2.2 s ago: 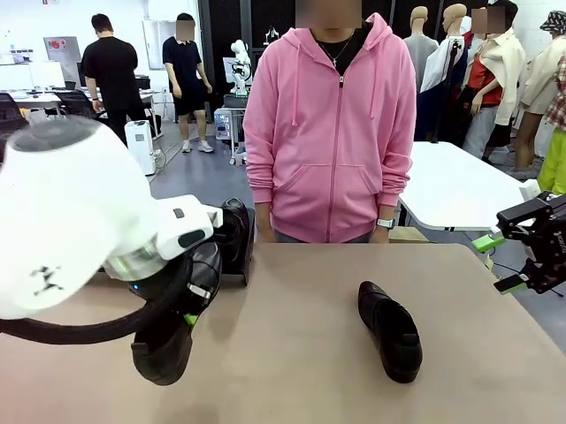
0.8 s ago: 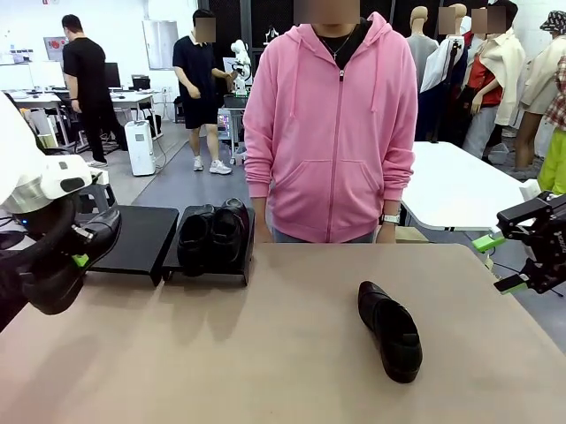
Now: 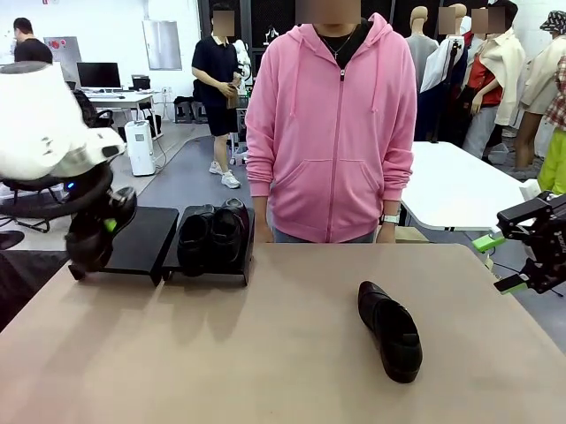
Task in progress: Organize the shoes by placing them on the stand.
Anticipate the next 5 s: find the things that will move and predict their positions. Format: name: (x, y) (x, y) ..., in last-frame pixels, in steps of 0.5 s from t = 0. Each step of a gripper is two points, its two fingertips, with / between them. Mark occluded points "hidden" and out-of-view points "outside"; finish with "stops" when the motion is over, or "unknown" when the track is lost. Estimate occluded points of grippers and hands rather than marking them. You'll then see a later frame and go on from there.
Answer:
black leather shoe: (101, 230) (119, 215) (118, 223) stops
robot's left gripper: (112, 225)/(111, 225) (130, 209)/(129, 209) (127, 221)/(126, 221) (131, 213)/(113, 208) (115, 220)/(82, 215) (70, 255)/(53, 263) (85, 271)/(75, 292) (88, 266)/(78, 284) stops
robot's right gripper: (497, 288)/(478, 248) (497, 288)/(478, 248) (497, 288)/(478, 248) (497, 288)/(478, 248) (497, 288)/(477, 248) (497, 288)/(478, 248) (497, 288)/(478, 248) (497, 288)/(478, 248) (497, 288)/(478, 248) (473, 289)/(447, 255) (400, 287)/(359, 280)

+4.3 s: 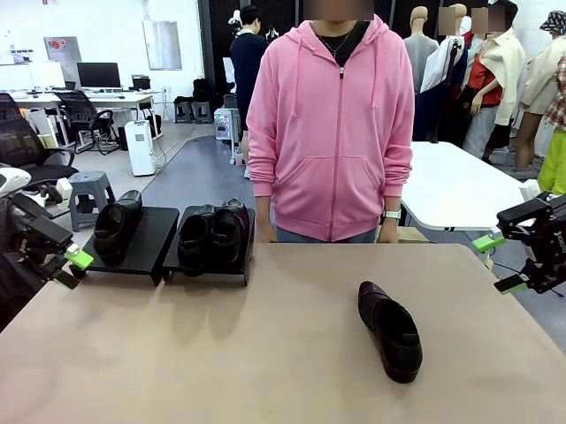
black leather shoe: (391, 331) (391, 331) (391, 331) (391, 331) (391, 331) (393, 328) (397, 324) (404, 318) (421, 311) (413, 306) (306, 325)
robot's right gripper: (497, 288)/(478, 248) (393, 281)/(354, 268) (409, 289)/(367, 284) (405, 330)/(362, 331) (391, 334)/(351, 334) (381, 332)/(360, 333) (380, 326)/(378, 326) (400, 307)/(398, 307) (432, 298)/(430, 298) (399, 293)/(397, 293) (258, 328)/(256, 328)

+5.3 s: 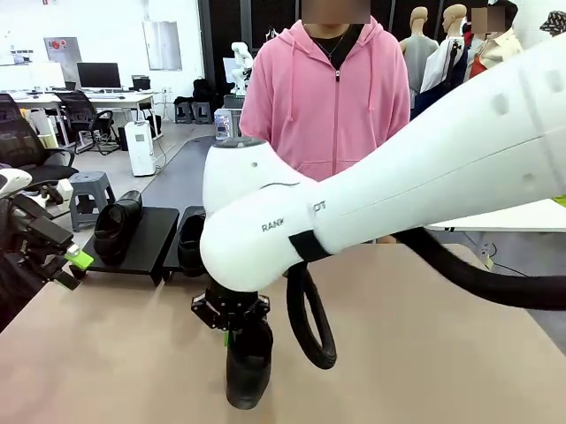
robot's left gripper: (87, 266)/(77, 285) (87, 266)/(77, 285) (87, 266)/(77, 285) (86, 266)/(76, 285) (86, 266)/(76, 285) (86, 266)/(76, 285) (86, 266)/(76, 285) (86, 266)/(76, 285) (124, 284)/(102, 298) (225, 335)/(182, 334) (224, 336)/(181, 335)
robot's right gripper: (229, 340)/(227, 339) (233, 331)/(230, 330) (256, 313)/(230, 309) (408, 265)/(364, 236) (487, 294)/(457, 260) (486, 299)/(457, 266) stops

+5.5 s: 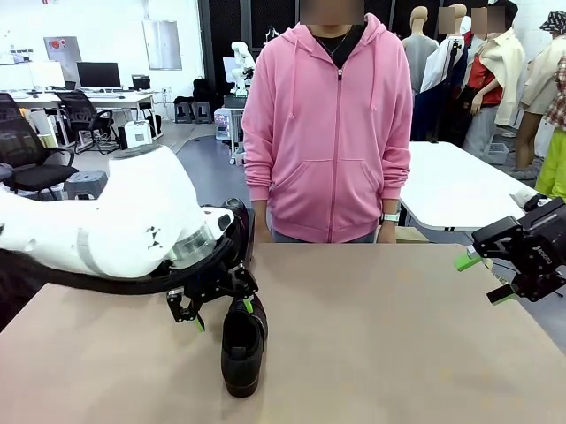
black leather shoe: (244, 343) (244, 343) (244, 343) (244, 342) (247, 343) (230, 315) (209, 279) (180, 252) (152, 225) (146, 220) (146, 221)
robot's left gripper: (249, 310)/(206, 326) (247, 316)/(204, 330) (239, 343)/(205, 351) (235, 343)/(223, 345) (232, 344)/(230, 344) (214, 326)/(212, 325) (191, 291)/(189, 291) (194, 306)/(192, 306) (130, 228)/(129, 228) (142, 221)/(140, 221) (132, 223)/(130, 224)

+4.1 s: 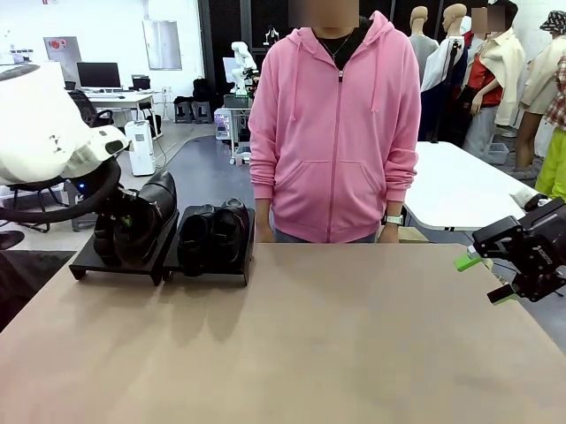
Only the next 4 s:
robot's left gripper: (131, 222)/(129, 222) (140, 222)/(139, 222) (131, 224)/(130, 224) (139, 219)/(127, 220) (145, 205)/(115, 206) (161, 228)/(128, 237) (108, 273)/(85, 299) (104, 269)/(85, 300) (102, 270)/(82, 300)

